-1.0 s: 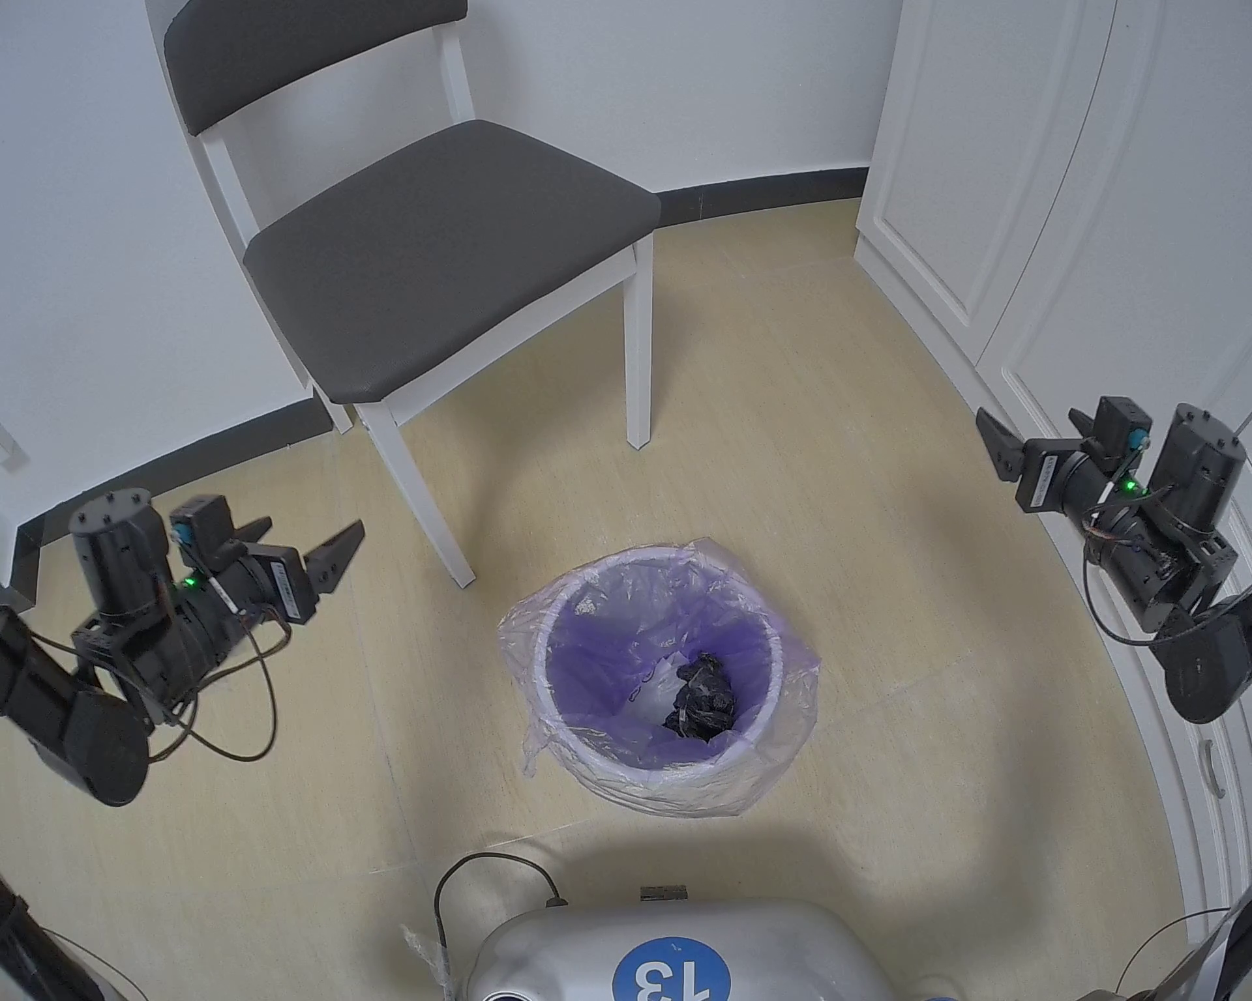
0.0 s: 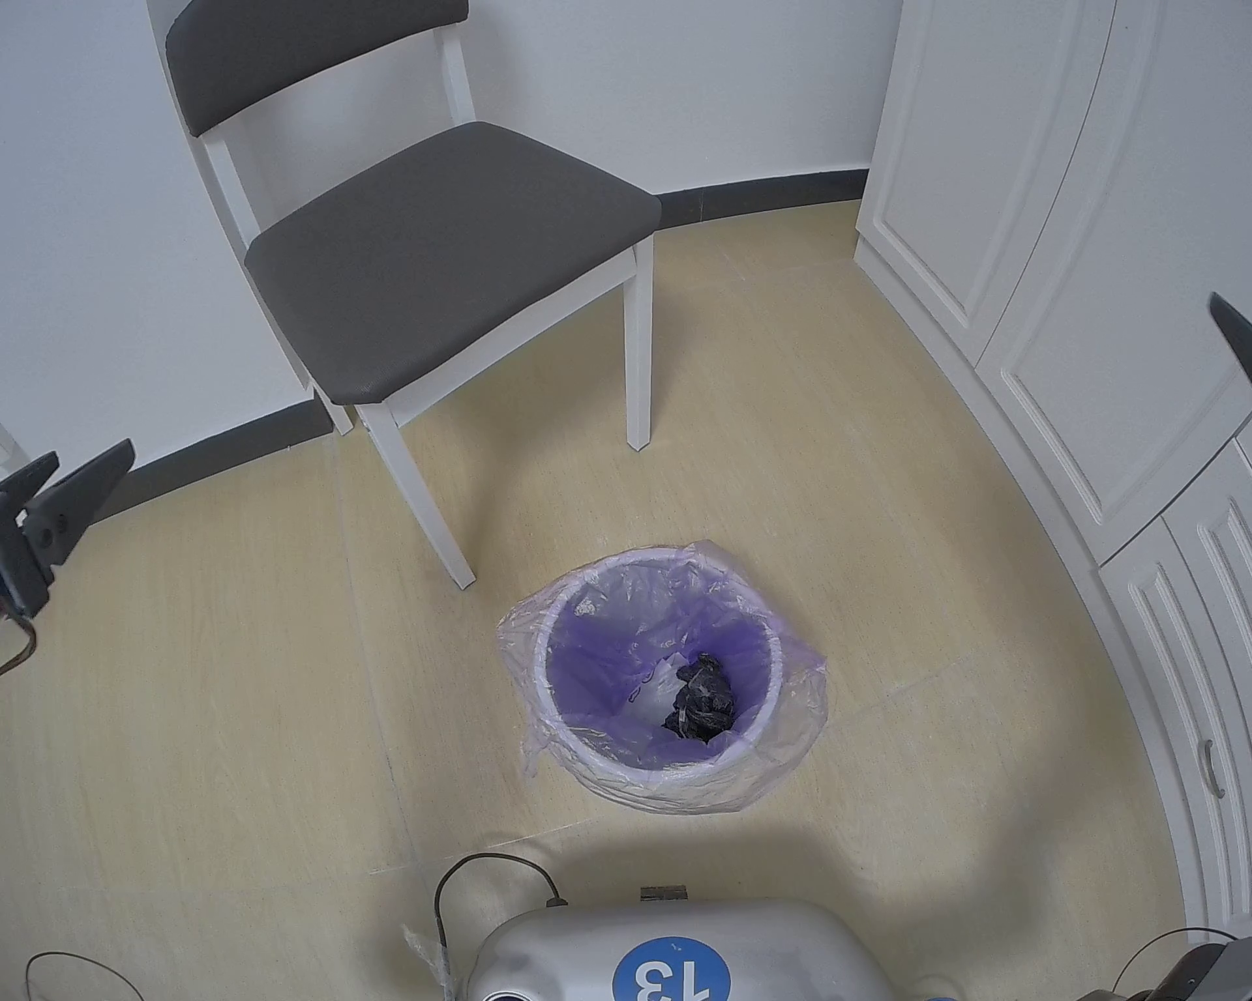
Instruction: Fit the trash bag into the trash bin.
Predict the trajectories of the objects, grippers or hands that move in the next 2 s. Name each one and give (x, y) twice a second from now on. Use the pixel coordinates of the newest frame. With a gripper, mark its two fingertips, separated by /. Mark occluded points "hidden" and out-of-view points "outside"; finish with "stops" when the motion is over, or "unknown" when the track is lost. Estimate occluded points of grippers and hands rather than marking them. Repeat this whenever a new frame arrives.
robot's left gripper: (43, 464)/(112, 462) outside outside/(7, 810) (65, 829)/(156, 888) (65, 838)/(154, 885)
robot's right gripper: outside outside outside (1174, 855)/(1238, 789) (1198, 822)/outside

